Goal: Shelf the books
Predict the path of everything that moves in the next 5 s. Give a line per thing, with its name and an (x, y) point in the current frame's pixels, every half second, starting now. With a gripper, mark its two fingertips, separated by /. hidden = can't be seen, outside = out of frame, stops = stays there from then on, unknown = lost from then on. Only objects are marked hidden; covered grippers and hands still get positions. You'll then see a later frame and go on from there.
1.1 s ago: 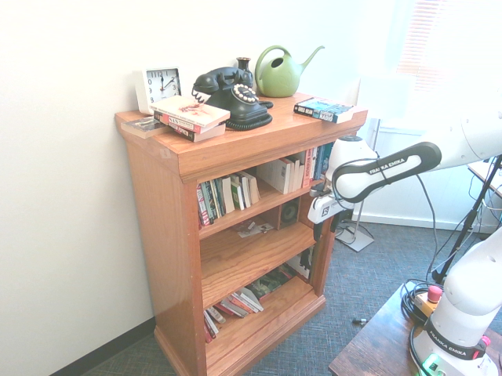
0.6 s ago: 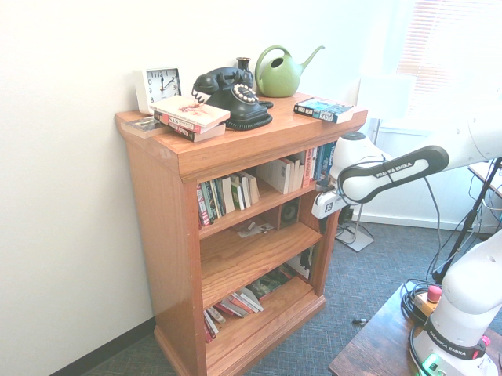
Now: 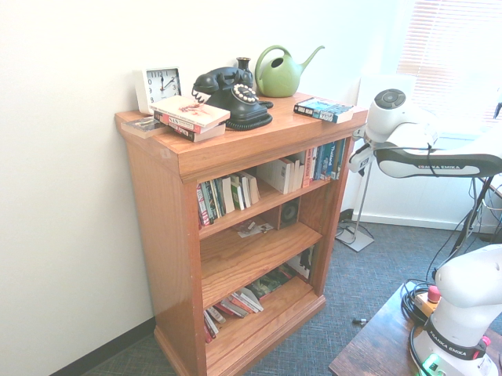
blue paperback book: (324, 110) (324, 110) (324, 110) (324, 110) (324, 110) (324, 110) (324, 110) (324, 110) (326, 113) (336, 125) (345, 137)
robot gripper: (351, 180)/(363, 172) (343, 153)/(353, 146) (343, 146)/(350, 131) (342, 139)/(345, 119) (334, 132)/(337, 111) (328, 127)/(330, 107) (323, 123)/(325, 103) (322, 119)/(323, 105) (324, 118)/(325, 110) (335, 131)/(339, 124) (346, 143)/(352, 138)

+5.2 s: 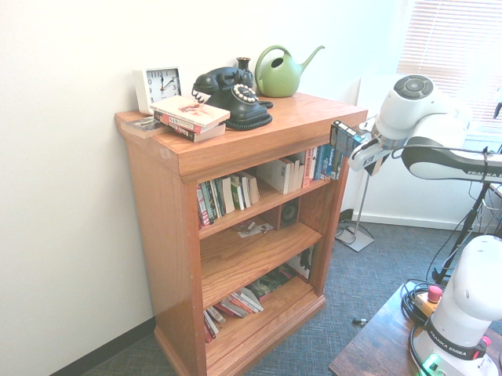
blue paperback book: (349, 142) (326, 168) (305, 191) (292, 188) (281, 187) (274, 184) (266, 183) (260, 183) (256, 183) stops
robot gripper: (351, 148)/(358, 143) (327, 173)/(334, 169) (305, 195)/(312, 191) (292, 192)/(299, 187) (281, 190)/(288, 185) (273, 187)/(281, 183) (265, 188)/(273, 184) (258, 187)/(266, 183) (254, 187)/(262, 183) (249, 189)/(263, 182) (248, 190)/(266, 181)

